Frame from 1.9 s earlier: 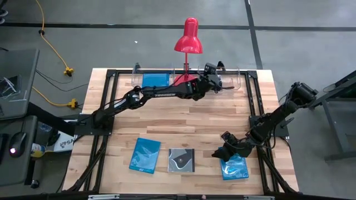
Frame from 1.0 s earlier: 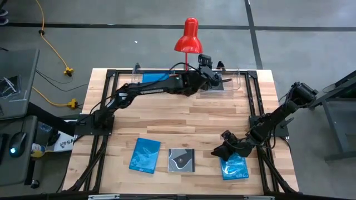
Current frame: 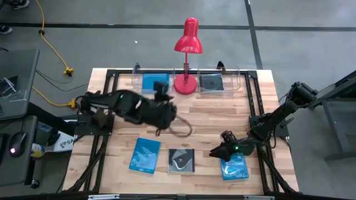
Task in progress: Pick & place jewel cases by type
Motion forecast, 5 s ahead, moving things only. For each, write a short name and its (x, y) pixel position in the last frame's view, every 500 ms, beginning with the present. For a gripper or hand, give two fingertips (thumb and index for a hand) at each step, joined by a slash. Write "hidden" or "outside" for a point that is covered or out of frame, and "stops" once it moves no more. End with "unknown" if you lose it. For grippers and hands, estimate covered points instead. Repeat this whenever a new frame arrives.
robot's left gripper: (173, 96)/(173, 101) (164, 122)/(163, 127) (162, 138)/(163, 143) (174, 158)/(175, 163) (164, 150)/(166, 154) (148, 145)/(150, 148) (145, 147)/(147, 149) (132, 157)/(133, 159) (125, 155)/(126, 157) (129, 149)/(131, 152) (129, 149)/(131, 150)
robot's right gripper: (209, 155)/(211, 152) (208, 155)/(209, 153) (208, 160)/(207, 156) (212, 168)/(210, 163) (215, 171)/(213, 165) (212, 164)/(211, 159) (198, 149)/(199, 142) (190, 130)/(194, 124) (173, 137)/(177, 132) (166, 134)/(170, 132) (165, 133)/(169, 129)

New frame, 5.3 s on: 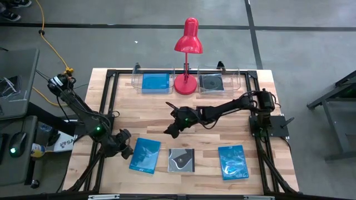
blue plastic disc case: (145, 156) (145, 156) (145, 156) (145, 156) (145, 159) (144, 164) (144, 166) (143, 165) (143, 163) (146, 161) (148, 160)
robot's left gripper: (131, 152)/(133, 154) (134, 157)/(136, 159) (127, 155)/(130, 157) (129, 159)/(131, 161) (128, 158)/(131, 161) (129, 158)/(131, 161) (129, 158)/(132, 160) (130, 158)/(132, 160) (131, 156)/(134, 159) (134, 154)/(137, 157) (134, 154)/(137, 156)
robot's right gripper: (164, 133)/(168, 129) (164, 134)/(168, 130) (165, 132)/(169, 128) (164, 135)/(169, 132) (155, 151)/(160, 148) (156, 154)/(161, 150) (154, 157)/(158, 152) (149, 153)/(152, 149) (145, 152)/(148, 149) (147, 153)/(150, 149) (148, 151)/(149, 149)

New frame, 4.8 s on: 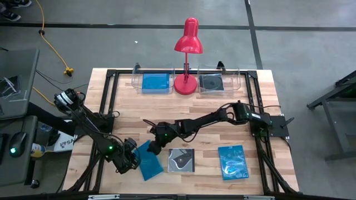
blue plastic disc case: (147, 160) (150, 159) (157, 151) (163, 143) (170, 152) (171, 156) (170, 160) (172, 161) (173, 161) stops
robot's left gripper: (135, 154)/(137, 156) (135, 153)/(137, 156) (129, 143)/(132, 146) (138, 139)/(140, 142) (140, 138)/(141, 142) (145, 145)/(145, 150) (155, 155)/(154, 159) (158, 158)/(156, 162) (159, 156)/(157, 160) (159, 152)/(158, 157) (160, 148)/(158, 159)
robot's right gripper: (147, 152)/(149, 149) (149, 149)/(149, 149) (154, 142)/(154, 142) (159, 131)/(160, 131) (169, 146)/(169, 145) (167, 152)/(167, 151) (167, 154)/(167, 153) (168, 154)/(168, 153) (168, 154)/(168, 153) (169, 156)/(169, 155) (170, 157)/(170, 156)

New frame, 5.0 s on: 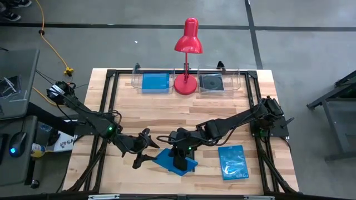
blue plastic disc case: (175, 162) (175, 161) (174, 160) (174, 160) (174, 159) (176, 158) (177, 156) (179, 154) (169, 121) (141, 94) (125, 74)
robot's left gripper: (160, 148)/(158, 159) (161, 151)/(157, 163) (163, 155)/(159, 167) (164, 156)/(162, 165) (163, 161)/(163, 161) (163, 161)/(163, 162) (166, 160)/(166, 160) (168, 156)/(168, 157) (164, 128)/(164, 129) (142, 104)/(142, 105) (132, 92)/(132, 93)
robot's right gripper: (170, 157)/(170, 156) (169, 156)/(169, 155) (168, 154)/(168, 154) (168, 154)/(168, 153) (168, 154)/(168, 153) (168, 155)/(169, 154) (176, 145)/(176, 143) (199, 122)/(200, 120) (217, 120)/(217, 119) (210, 132)/(210, 132) (203, 129)/(204, 129)

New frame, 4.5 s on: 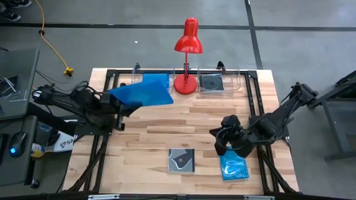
blue plastic disc case: (141, 94) (125, 74) (109, 55) (92, 34) (79, 17) (86, 10) (133, 4) (152, 1) (149, 12) (151, 30) (146, 43)
human hand: outside outside outside outside outside outside outside outside outside (107, 183)/(87, 182) (98, 191)/(77, 188)
robot's left gripper: (142, 104)/(142, 105) (132, 92)/(132, 93) (111, 70)/(112, 71) (95, 51)/(95, 51) (88, 33)/(88, 34) (87, 22)/(87, 23) (123, 18)/(124, 19) outside (143, 16)/(143, 16) (143, 37)/(143, 37) (137, 48)/(137, 48)
robot's right gripper: (210, 132)/(210, 132) (203, 129)/(204, 129) (199, 122)/(200, 122) (197, 121)/(198, 121) (196, 121)/(197, 121) (193, 116)/(194, 116) (193, 115)/(193, 114) (194, 120)/(194, 119) (196, 124)/(196, 124) (196, 118)/(197, 118) (197, 116)/(197, 116)

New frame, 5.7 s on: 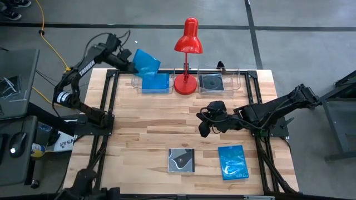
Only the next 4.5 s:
blue plastic disc case: (146, 64) (149, 70) (149, 73) (153, 75) (156, 75) (157, 74) (158, 75) (159, 76) stops
robot's left gripper: (138, 72)/(138, 72) (144, 77)/(144, 77) (144, 79)/(144, 79) (146, 81)/(146, 81) (149, 82)/(150, 82) (153, 78)/(153, 78) (150, 83)/(150, 82) (150, 82)/(152, 81) (150, 82)/(154, 82) (151, 83)/(155, 85)

